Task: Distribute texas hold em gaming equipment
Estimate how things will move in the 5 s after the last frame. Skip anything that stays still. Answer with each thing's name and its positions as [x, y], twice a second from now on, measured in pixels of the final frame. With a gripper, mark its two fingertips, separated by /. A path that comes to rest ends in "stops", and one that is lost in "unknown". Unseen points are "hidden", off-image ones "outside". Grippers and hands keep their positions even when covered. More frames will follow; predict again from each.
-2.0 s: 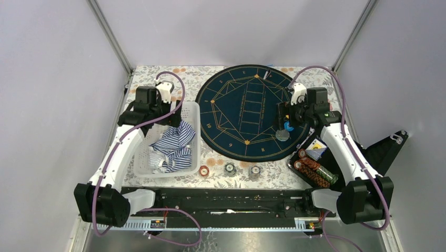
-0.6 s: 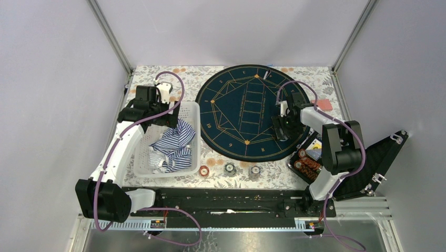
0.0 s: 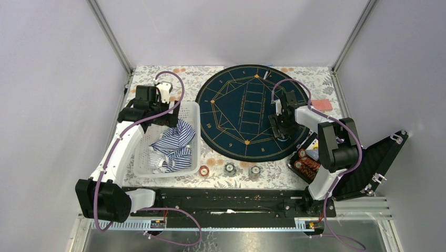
clear round dealer button: [282, 135] [281, 135] [282, 118] [292, 101] [292, 101] [288, 95] [284, 95] stops
robot's right gripper: [275, 137]/[288, 133] [274, 137]/[286, 133] [277, 97]/[289, 95] [287, 100]/[298, 98] [288, 99]/[299, 98] [283, 93]/[294, 92] [278, 95]/[289, 94] [274, 95]/[290, 93] [280, 110]/[296, 106] [281, 126]/[296, 122] [281, 129]/[295, 126]

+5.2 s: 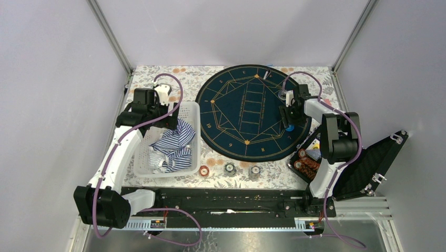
blue round blind button: [289, 126] [284, 127] [280, 128] [279, 128] [279, 128] [279, 128] [279, 128] [279, 128] [279, 128] hidden hidden
robot's right gripper: [283, 128]/[294, 125] [278, 128]/[287, 125] [275, 129]/[284, 126] [271, 132]/[284, 126] [284, 104]/[300, 101] [282, 113]/[297, 111] [284, 117]/[296, 115] [285, 116]/[294, 114] [256, 101]/[264, 98] [218, 103]/[225, 98] [216, 104]/[222, 99]

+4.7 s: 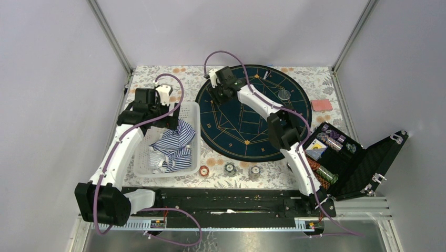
white plastic basket: [168, 139] [168, 139] [168, 139] [168, 139] [168, 139] [163, 139] [152, 137] stops
blue and white striped cloth: [172, 147] [172, 147] [172, 147] [172, 147] [172, 147] [168, 148] [159, 145] stops
robot's left gripper: [158, 119]/[178, 123] [158, 119]/[178, 123] [158, 119]/[178, 123] [159, 118]/[178, 124] [185, 120]/[201, 132] [185, 131]/[200, 144] [172, 129]/[188, 140] [160, 107]/[179, 112] [156, 111]/[174, 111] stops
robot's right gripper: [215, 104]/[221, 99] [216, 105]/[223, 100] [214, 108]/[226, 98] [221, 100]/[235, 88] [256, 119]/[270, 110] [255, 124]/[267, 115] [239, 142]/[247, 128] [221, 154]/[225, 136] [205, 180]/[205, 159] [204, 183]/[202, 164] [203, 179]/[201, 166]

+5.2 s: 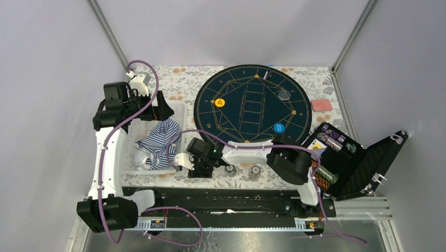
robot's right gripper: [202, 176]/[201, 167] [204, 173]/[203, 164] [208, 143]/[210, 135] [235, 107]/[240, 102] [244, 111]/[250, 105] [241, 109]/[253, 99] [244, 107]/[256, 99] [244, 109]/[254, 102] [245, 107]/[252, 102] stops

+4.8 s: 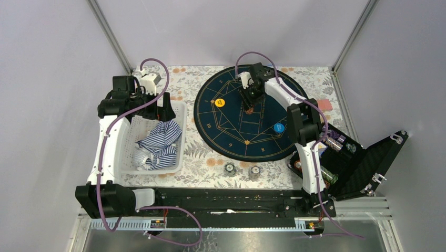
red poker chip stack: [249, 107] [249, 104] hidden hidden hidden [283, 85] [283, 85] hidden [283, 85] stops
robot's right gripper: [246, 110]/[252, 106] [251, 102]/[257, 98] [293, 90]/[301, 88] [288, 86]/[295, 85] [283, 85]/[290, 84] [278, 83]/[288, 82] [271, 84]/[286, 81] [240, 96]/[253, 89] [243, 107]/[254, 101] [243, 110]/[253, 105] [245, 111]/[252, 107]

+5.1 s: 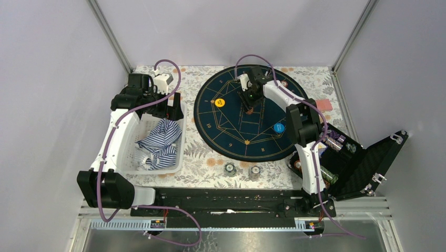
red poker chip stack: [249, 109] [252, 106] [287, 124] [293, 129] stops
robot's left gripper: [166, 112]/[183, 116] [166, 112]/[183, 116] [166, 112]/[183, 116] [166, 112]/[183, 116] [166, 112]/[183, 116] [186, 102]/[202, 110] [234, 97]/[246, 108] [242, 106]/[253, 116] [246, 107]/[254, 114] [245, 108]/[250, 113] [219, 86]/[225, 89]
robot's right gripper: [246, 111]/[252, 107] [249, 109]/[255, 105] [281, 125]/[288, 121] [289, 131]/[296, 127] [288, 132]/[297, 128] [283, 122]/[298, 116] [283, 124]/[299, 120] stops

